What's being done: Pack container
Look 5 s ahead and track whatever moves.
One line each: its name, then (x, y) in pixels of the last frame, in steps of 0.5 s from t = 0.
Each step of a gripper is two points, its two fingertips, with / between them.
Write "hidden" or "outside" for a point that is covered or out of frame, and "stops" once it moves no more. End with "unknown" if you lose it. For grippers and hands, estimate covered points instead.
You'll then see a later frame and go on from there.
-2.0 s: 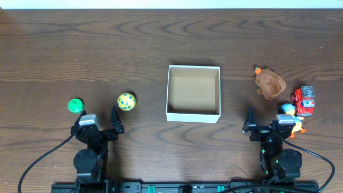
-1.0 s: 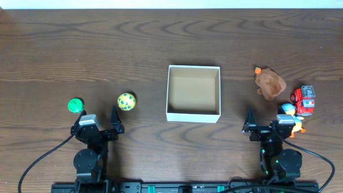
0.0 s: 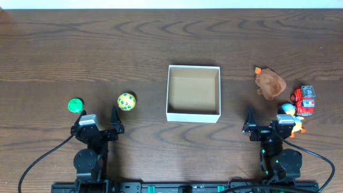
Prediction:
robot's left gripper: (85, 110)/(114, 107) (85, 110)/(113, 107) (85, 110)/(114, 107) (86, 110)/(114, 107) (95, 114)/(121, 111) (94, 114)/(122, 109) (96, 117)/(123, 112) stops
robot's right gripper: (249, 107)/(277, 107) (249, 107)/(277, 107) (249, 107)/(277, 107) (248, 107)/(276, 107) (248, 108)/(275, 110) (270, 93)/(301, 102) (304, 78)/(338, 88) (299, 88)/(329, 95) (296, 94)/(323, 101) (294, 97)/(319, 106) (290, 101)/(313, 109)

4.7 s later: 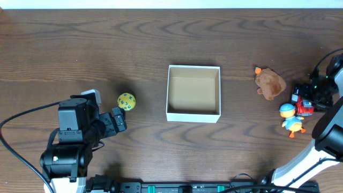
red toy fire truck: (304, 101) (303, 101) (302, 101) (302, 101) (304, 99) (295, 82) (254, 57) (207, 71) (205, 84) (204, 88) (204, 88)
robot's right gripper: (290, 102)/(314, 110) (290, 101)/(312, 109) (294, 103)/(309, 108) (294, 102)/(309, 107) (294, 102)/(309, 108) (305, 82)/(321, 89) (234, 58)/(252, 59) (196, 77)/(212, 80) (197, 88)/(211, 90) (196, 89)/(211, 92) (194, 89)/(213, 92)

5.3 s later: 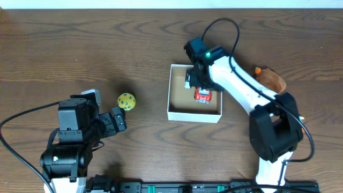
brown plush capybara: (271, 83) hidden (271, 83) (269, 80) (266, 71) (227, 48) (191, 76) (185, 86) stops
robot's right gripper: (191, 83)/(215, 86) (245, 40)/(277, 38) (268, 74)/(295, 71) (264, 84)/(278, 82) (265, 85)/(268, 85) (222, 51)/(225, 51) (191, 76)/(194, 77) (185, 86)/(188, 87) (180, 86)/(190, 89) (176, 81)/(196, 87) (210, 54)/(236, 67)

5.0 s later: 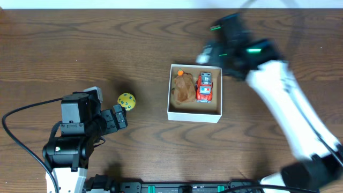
toy duck with blue cap: hidden (292, 119) (292, 119) (292, 119) (292, 119) (289, 119) (265, 101) (235, 78) (202, 96) (203, 102) (203, 102)
robot's right gripper: (210, 54)/(236, 67) (291, 84)/(324, 96) (281, 111)/(309, 121) (282, 115)/(307, 126) (283, 117)/(302, 125) (287, 122)/(290, 123) (284, 100)/(284, 100) (227, 83)/(228, 83) (204, 101)/(205, 101) (198, 106)/(213, 101) (223, 71)/(253, 72)

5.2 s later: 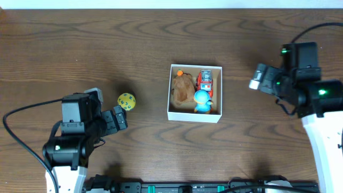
yellow ball with blue markings: (126, 101) (126, 101) (126, 102) (125, 103) (126, 100) (165, 81) (179, 99) (179, 105) (178, 105) (178, 105) hidden
robot's left gripper: (98, 118)/(124, 112) (102, 93)/(129, 89) (111, 100)/(135, 98) (119, 103)/(129, 102) (121, 102)/(130, 101) (165, 74)/(175, 78) (175, 94)/(189, 101) (170, 91)/(192, 103) (150, 78)/(176, 88) (172, 96)/(179, 99) (174, 104)/(180, 107)
robot's right gripper: (256, 76)/(287, 86) (264, 95)/(292, 107) (263, 98)/(290, 109) stops

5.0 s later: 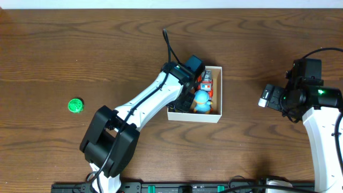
round green plastic toy: (76, 106) (76, 106) hidden (76, 106) (76, 106) (76, 106) (76, 106) (77, 104) (80, 102) (83, 97) (87, 89)
robot's left gripper: (174, 104)/(180, 107) (153, 86)/(178, 100) (63, 81)/(97, 74) (57, 102)/(80, 88) (63, 106)/(84, 92) (69, 107)/(89, 93) (71, 109)/(91, 96) (72, 108)/(90, 96) (76, 106)/(87, 99) (78, 107)/(88, 101) (106, 68)/(120, 67)

